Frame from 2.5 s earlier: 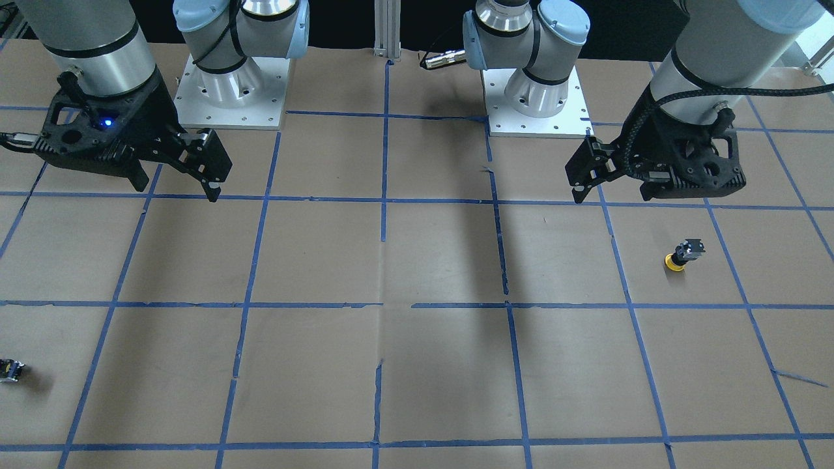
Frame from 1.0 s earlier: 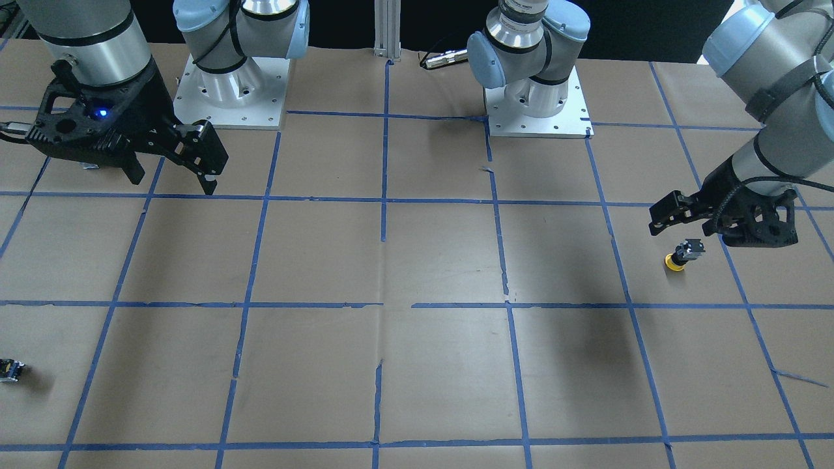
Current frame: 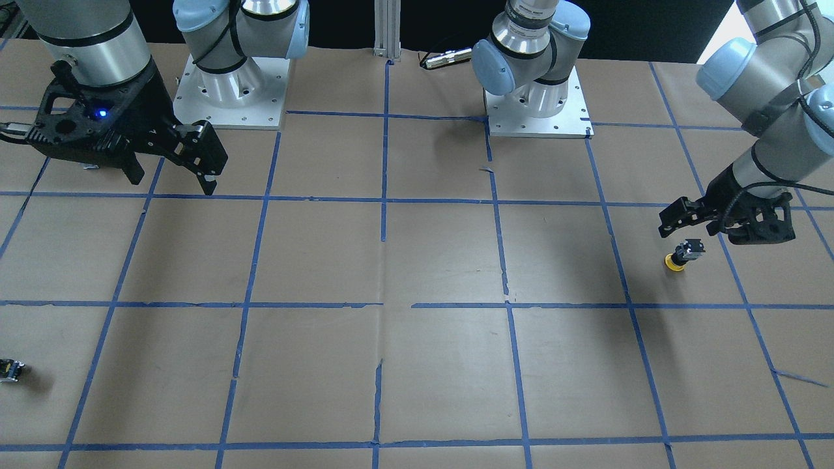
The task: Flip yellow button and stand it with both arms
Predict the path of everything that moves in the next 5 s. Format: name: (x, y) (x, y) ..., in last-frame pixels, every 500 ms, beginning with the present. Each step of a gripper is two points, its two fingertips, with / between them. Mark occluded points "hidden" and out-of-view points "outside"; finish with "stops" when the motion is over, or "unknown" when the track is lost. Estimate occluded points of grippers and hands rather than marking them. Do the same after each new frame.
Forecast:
yellow push button: (684, 254) (684, 254) (684, 254) (684, 254) (684, 254) (671, 261) (630, 256) (570, 235) (505, 205) (446, 173) (410, 151)
robot's left gripper: (705, 231)/(661, 233) (712, 231)/(671, 230) (706, 237)/(667, 235) (700, 243)/(673, 241) (695, 246)/(674, 244) (690, 254)/(673, 252) (639, 256)/(621, 250) (567, 230)/(556, 217) (501, 198)/(499, 178) (447, 169)/(448, 145) (410, 149)/(413, 122)
robot's right gripper: (209, 190)/(143, 180) (209, 190)/(143, 180) (209, 190)/(143, 180) (209, 190)/(143, 180) (208, 190)/(142, 180) (208, 190)/(142, 180) (208, 190)/(142, 180) (208, 190)/(142, 180) (163, 183)/(99, 170) (122, 171)/(99, 170) (141, 137)/(166, 157)

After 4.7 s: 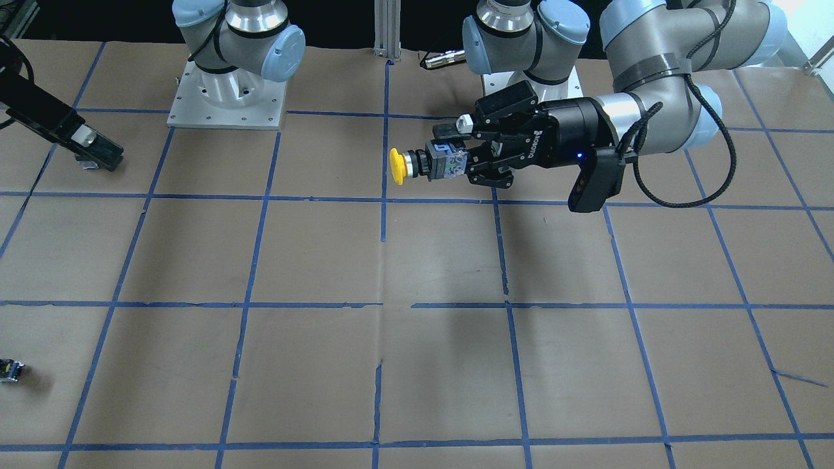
yellow push button: (429, 163) (400, 145) (388, 138) (378, 131) (373, 128) (373, 128) (369, 128) (351, 131) (325, 136) (278, 147) (195, 152)
robot's left gripper: (432, 162)/(434, 137) (403, 145)/(407, 118) (383, 133)/(385, 106) (379, 131)/(381, 104) (377, 129)/(379, 102) (377, 129)/(379, 102) (376, 129)/(378, 102) (379, 139)/(383, 95) (404, 161)/(400, 110) (478, 203)/(454, 173) (569, 230)/(526, 219)
robot's right gripper: (119, 160)/(118, 166) (179, 130)/(201, 152) (288, 120)/(292, 139) (312, 129)/(310, 149) (345, 129)/(334, 152) (363, 129)/(354, 144) (361, 131)/(354, 142) (356, 127)/(349, 139) (312, 141)/(307, 151) (271, 148)/(257, 154) (205, 150)/(180, 156)

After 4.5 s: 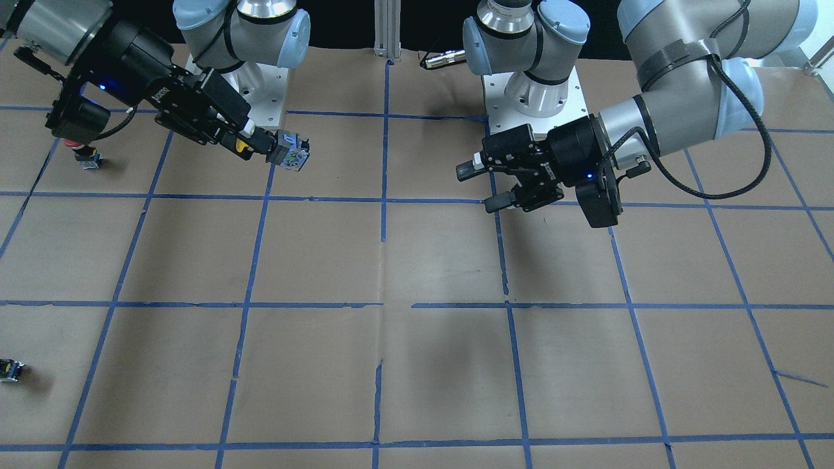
yellow push button: (275, 147) (189, 152) (116, 177) (52, 214) (48, 227) (45, 240) stops
robot's left gripper: (485, 206)/(459, 177) (574, 231)/(529, 220) (617, 228)/(565, 223) (628, 229)/(571, 225) (628, 227)/(570, 223) (631, 228)/(572, 225) (629, 228)/(571, 225) (632, 227)/(574, 227) (634, 225)/(576, 226) stops
robot's right gripper: (268, 148)/(253, 154) (199, 151)/(174, 157) (107, 175)/(83, 185) (60, 212)/(37, 226) (42, 230)/(21, 244) (51, 232)/(28, 248) (47, 220)/outside (31, 220)/outside (2, 207)/outside (65, 204)/outside (206, 196)/(134, 207)

